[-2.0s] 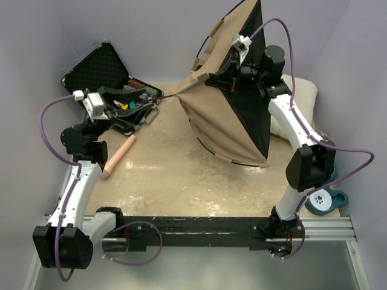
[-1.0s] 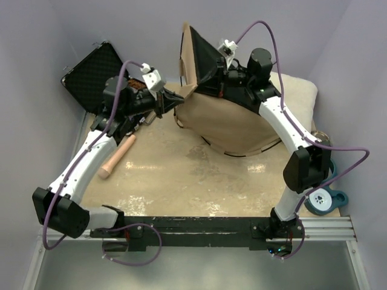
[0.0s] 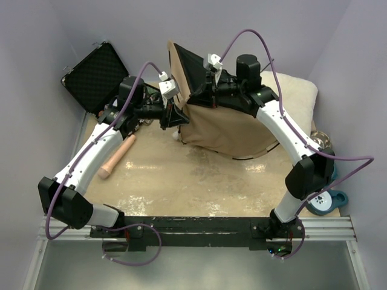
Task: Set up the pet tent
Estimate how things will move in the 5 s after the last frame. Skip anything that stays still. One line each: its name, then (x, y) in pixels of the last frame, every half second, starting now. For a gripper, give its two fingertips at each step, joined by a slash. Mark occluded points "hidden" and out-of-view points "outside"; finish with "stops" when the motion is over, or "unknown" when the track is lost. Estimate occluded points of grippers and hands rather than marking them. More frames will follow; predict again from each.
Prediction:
robot's left gripper: (190, 120)/(190, 121) (190, 120)/(190, 120) (191, 118)/(191, 119) (186, 125)/(186, 127) (184, 133)/(185, 136) (184, 131)/(184, 132) (189, 138)/(189, 138) stops
robot's right gripper: (187, 101)/(187, 101) (189, 106)/(189, 106) (187, 109)/(187, 109) (186, 112)/(186, 112) (185, 113)/(185, 113) (187, 114)/(187, 114) (187, 114)/(187, 114) (187, 115)/(187, 115) (188, 116)/(188, 116) stops

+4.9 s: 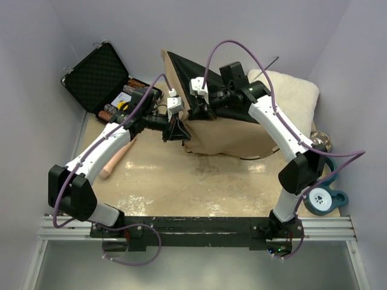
thin black tent pole: (230, 111) (230, 111) (231, 110) (232, 110) (232, 110) (233, 108) (237, 104) stops
robot's left gripper: (191, 137)/(191, 138) (191, 138)/(191, 138) (193, 139)/(193, 139) (194, 138)/(194, 139) (195, 137)/(195, 137) (193, 135)/(193, 137) (182, 138)/(188, 152) (174, 137)/(179, 155) (182, 138)/(184, 147) (185, 139)/(185, 139) (186, 140)/(186, 140)
robot's right gripper: (188, 118)/(188, 118) (189, 120)/(189, 120) (190, 120)/(190, 120) (192, 120)/(191, 119) (189, 121)/(189, 121) (188, 124)/(188, 124) (186, 128)/(185, 128) (185, 129)/(185, 129) (185, 130)/(185, 129) (185, 129)/(185, 129) (187, 135)/(183, 120)

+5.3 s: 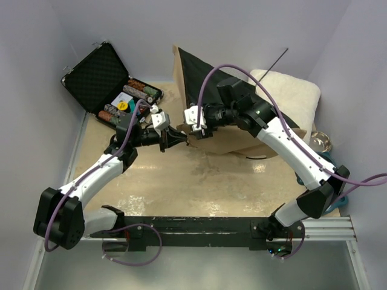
tan and black fabric pet tent: (229, 108) (228, 108) (227, 108) (227, 108) (223, 108) (214, 105) (195, 94) (197, 93) (186, 103) (177, 113) (174, 120)
thin black tent pole: (236, 105) (236, 105) (236, 105) (236, 105) (234, 105) (228, 107) (213, 107) (226, 101) (230, 105) (231, 110) (227, 113)
robot's left gripper: (187, 137)/(187, 138) (188, 137)/(188, 137) (188, 138)/(188, 138) (190, 136)/(190, 136) (188, 135)/(188, 135) (168, 132)/(168, 132) (139, 96)/(150, 106) (135, 91)/(146, 106) (158, 92)/(166, 108) (155, 99)/(164, 116) (176, 91)/(184, 111)
robot's right gripper: (189, 133)/(186, 118) (186, 128)/(185, 121) (185, 122)/(185, 121) (185, 123)/(185, 123) (185, 124)/(185, 122) (193, 116)/(200, 88) (238, 71)/(260, 50) (231, 104)/(242, 90) (193, 144)/(194, 124) (218, 100)/(228, 76) (246, 123)/(261, 103)

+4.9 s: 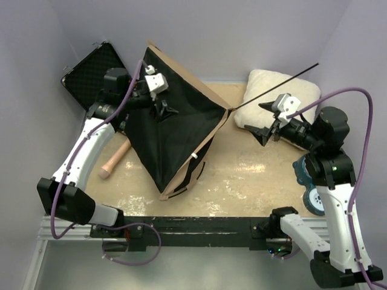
tan and black fabric pet tent: (174, 120) (174, 119) (172, 120) (169, 123) (166, 125) (164, 126) (163, 126) (163, 126) (163, 126) (165, 128) (169, 129)
thin black tent pole: (227, 112) (227, 114) (225, 115) (220, 115) (216, 116) (215, 118) (215, 119) (215, 120) (215, 120) (212, 127) (207, 143)
robot's left gripper: (171, 92)/(179, 112) (238, 95)/(245, 119) (220, 96)/(227, 116) (219, 109)/(219, 109) (203, 103)/(203, 103) (200, 104)/(200, 104) (200, 103)/(200, 103) (200, 105)/(200, 105) (200, 105)/(200, 105) (202, 102)/(202, 102) (213, 85)/(213, 85)
robot's right gripper: (246, 124)/(259, 104) (249, 112)/(269, 99) (249, 113)/(269, 98) (240, 120)/(253, 103) (240, 121)/(250, 104) (266, 75)/(290, 60) (267, 60)/(287, 49) (266, 53)/(281, 43) (271, 44)/(274, 42) (262, 45)/(262, 45) (229, 67)/(230, 67)

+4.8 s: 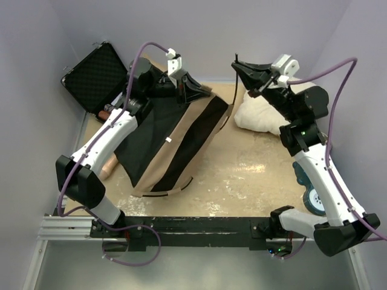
tan and black fabric pet tent: (168, 130) (170, 128) (171, 128) (170, 129) (169, 129) (169, 131) (168, 132) (149, 124) (147, 121) stops
thin black tent pole: (207, 141) (207, 147) (207, 148) (205, 149) (205, 149) (204, 150) (204, 151) (175, 145) (171, 141) stops
robot's left gripper: (211, 92)/(211, 92) (212, 82)/(212, 82) (211, 85)/(211, 85) (211, 86)/(211, 86) (211, 86)/(211, 86) (213, 91)/(213, 91) (216, 95)/(216, 95) (210, 101)/(210, 101) (209, 104)/(209, 104) stops
robot's right gripper: (235, 61)/(235, 61) (222, 80)/(222, 80) (218, 85)/(218, 85) (216, 87)/(216, 87) (216, 88)/(216, 88) (215, 89)/(215, 89) (216, 92)/(216, 92) (213, 114)/(217, 103) (221, 109)/(227, 97) (215, 113)/(218, 101) (213, 107)/(213, 106)

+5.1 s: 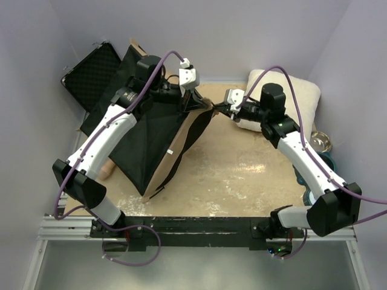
tan and black fabric pet tent: (148, 121) (148, 120) (168, 107) (182, 95) (186, 97) (190, 103) (193, 100) (201, 93) (204, 111) (207, 131) (209, 151)
thin black tent pole: (169, 140) (170, 140) (189, 129) (203, 116) (209, 116) (214, 120) (217, 117) (224, 110) (217, 116) (207, 125) (198, 133)
robot's left gripper: (208, 105)/(208, 105) (210, 103)/(210, 103) (177, 60)/(186, 78) (146, 55)/(159, 77) (186, 96)/(194, 118) (194, 143)/(187, 163) (185, 157)/(180, 167) (188, 139)/(188, 139) (179, 89)/(179, 90) (166, 90)/(172, 104) (156, 80)/(168, 98)
robot's right gripper: (213, 107)/(213, 107) (214, 107)/(214, 106) (222, 95)/(222, 95) (233, 92)/(233, 92) (231, 83)/(231, 82) (230, 72)/(230, 72) (229, 71)/(229, 70) (228, 66)/(229, 66) (258, 38)/(274, 23) (254, 89)/(268, 66) (239, 133)/(244, 110)

